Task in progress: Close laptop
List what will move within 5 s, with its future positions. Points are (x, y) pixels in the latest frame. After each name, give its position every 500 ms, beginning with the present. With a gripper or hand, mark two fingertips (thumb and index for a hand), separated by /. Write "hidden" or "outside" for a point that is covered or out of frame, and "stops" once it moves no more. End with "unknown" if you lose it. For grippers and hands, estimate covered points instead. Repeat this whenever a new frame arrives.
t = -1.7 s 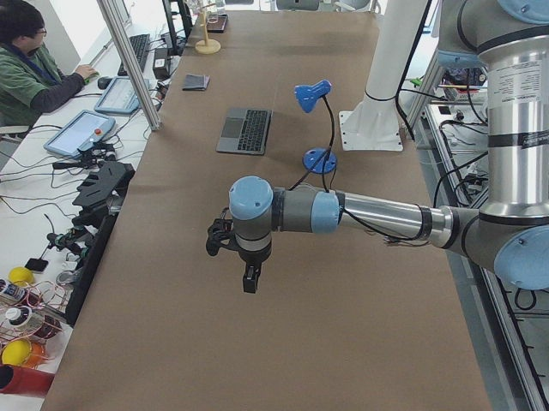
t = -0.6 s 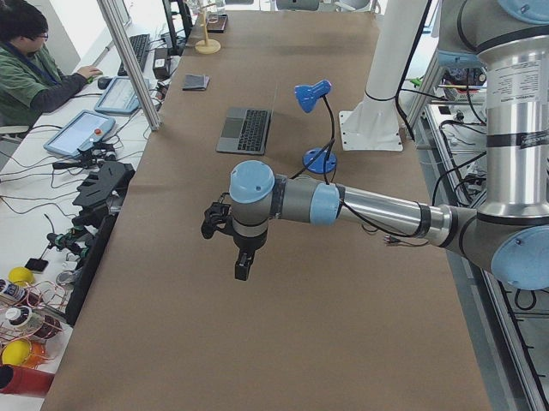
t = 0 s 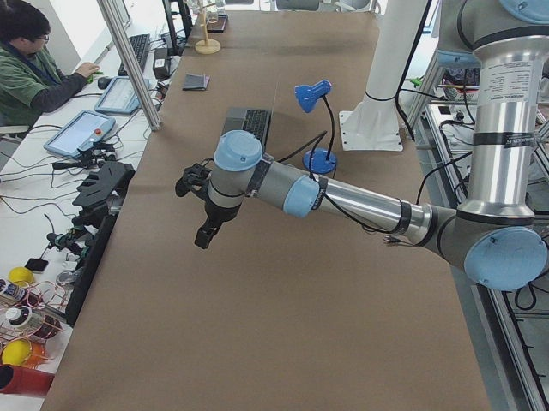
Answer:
left gripper: (200, 248)/(202, 245) (198, 241)/(200, 238) (204, 228)/(206, 224) (225, 201)/(226, 198) (246, 174)/(247, 172) (263, 152)/(264, 150) (273, 142)/(273, 139) (279, 133)/(279, 130) (276, 128)/(276, 125) (272, 125)/(272, 122) (265, 123)/(266, 121)
right gripper: outside outside outside outside outside (293, 64)/(294, 62) (297, 77)/(298, 74) (298, 86)/(299, 83) (290, 87)/(291, 85) (283, 88)/(284, 85) (275, 86)/(276, 84)
human hand on the left: (93, 65)/(99, 69) (82, 62)/(88, 65) (74, 62)/(78, 64) (73, 66)/(73, 68) (72, 71)/(67, 72) (72, 74)/(63, 74) stops

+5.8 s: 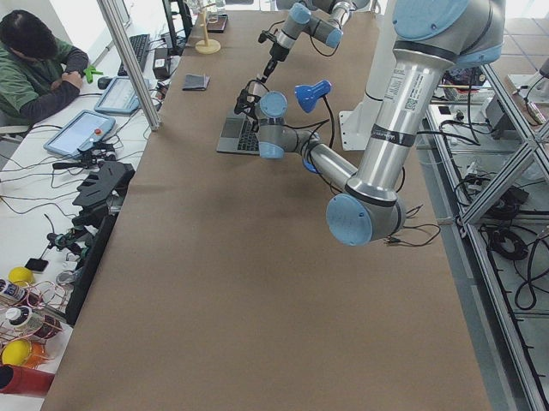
left gripper: (254, 121)/(255, 118) (245, 125)/(246, 122) (236, 129)/(237, 127) (228, 134)/(229, 132) (225, 141)/(226, 139) (222, 149)/(223, 146) (222, 143)/(223, 140) (217, 153)/(216, 150) (208, 176)/(205, 172) (199, 200)/(193, 195) (209, 254)/(204, 249)
right gripper: (262, 84)/(262, 81) (255, 86)/(256, 83) (249, 88)/(250, 85) (243, 90)/(244, 87) (243, 94)/(244, 92) (242, 99)/(243, 96) (241, 90)/(242, 87) (245, 70)/(246, 68) (253, 48)/(254, 46) (261, 26)/(263, 25) outside

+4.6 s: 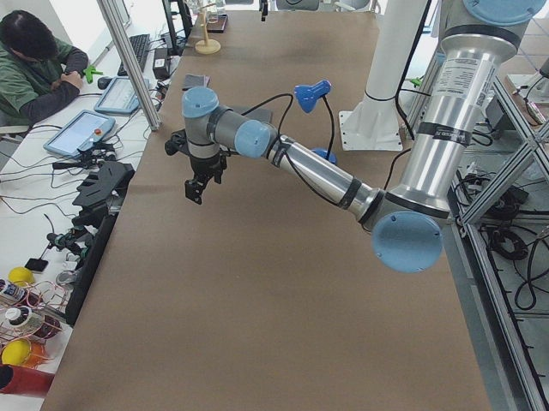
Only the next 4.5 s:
left gripper: (197, 204)/(191, 199) (212, 265)/(207, 260) (224, 307)/(220, 303) (231, 312)/(228, 308) (238, 317)/(235, 313) stops

